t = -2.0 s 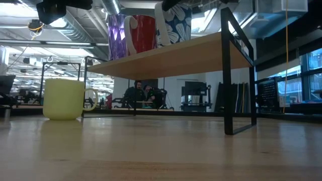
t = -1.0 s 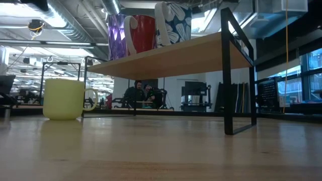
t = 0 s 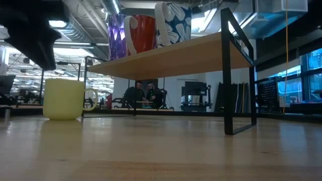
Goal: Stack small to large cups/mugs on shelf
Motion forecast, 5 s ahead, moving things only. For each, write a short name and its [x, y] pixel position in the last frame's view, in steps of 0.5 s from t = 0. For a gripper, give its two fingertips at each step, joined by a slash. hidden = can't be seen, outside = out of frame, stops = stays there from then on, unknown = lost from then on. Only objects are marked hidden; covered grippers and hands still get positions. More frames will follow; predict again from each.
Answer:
yellow mug: [65, 99] [65, 99] [49, 99] [23, 82] [2, 71] [1, 78] stops
left gripper: [47, 70]/[54, 69] [52, 89]/[60, 83] [45, 92]/[49, 88] outside outside outside outside outside outside outside [36, 28]/[39, 35]

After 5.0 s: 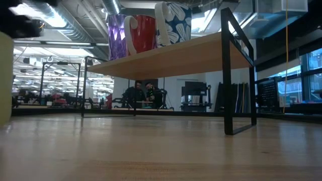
yellow mug: [2, 79] [2, 81] [3, 84] [4, 85] [4, 85] [11, 85] [46, 83] [69, 82] [76, 84] [82, 86] [82, 86]
left gripper: [36, 28]/[39, 35] [10, 56]/[19, 60] [12, 48]/[26, 51] [18, 37]/[24, 37] [1, 11]/[7, 12] outside outside [41, 50]/[50, 52] [35, 37]/[44, 39] [30, 23]/[38, 26] outside

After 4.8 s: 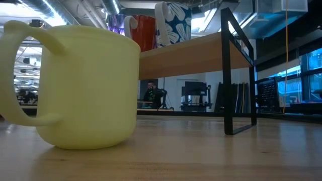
yellow mug: [82, 86] [82, 86] [82, 86] [82, 86] [100, 86] [130, 84] [157, 83] [163, 83] [163, 83] [163, 83] [169, 82]
left gripper: outside outside outside outside outside outside [99, 111]/[97, 110] [66, 81]/[71, 78] outside outside outside
right gripper: outside outside outside outside outside outside outside outside outside [189, 48]/[245, 53] [204, 49]/[244, 52]

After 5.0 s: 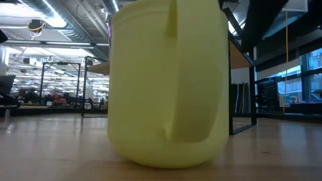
yellow mug: [169, 82] [181, 78] [133, 18] hidden hidden hidden [197, 3] [192, 2] [204, 13] [197, 14] [203, 15]
right gripper: [204, 49]/[244, 52] [221, 40]/[237, 43] outside outside outside outside outside outside outside outside outside

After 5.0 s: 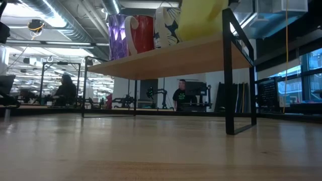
yellow mug: [203, 15] [208, 17] stops
left gripper: outside outside outside outside outside [33, 48]/[37, 46] outside outside outside outside [143, 3]/[141, 9]

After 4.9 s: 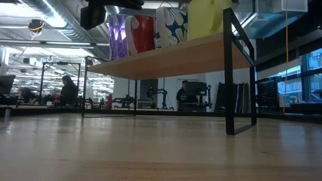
left gripper: [143, 3]/[141, 9] outside outside outside outside outside outside outside outside outside [94, 1]/[92, 4]

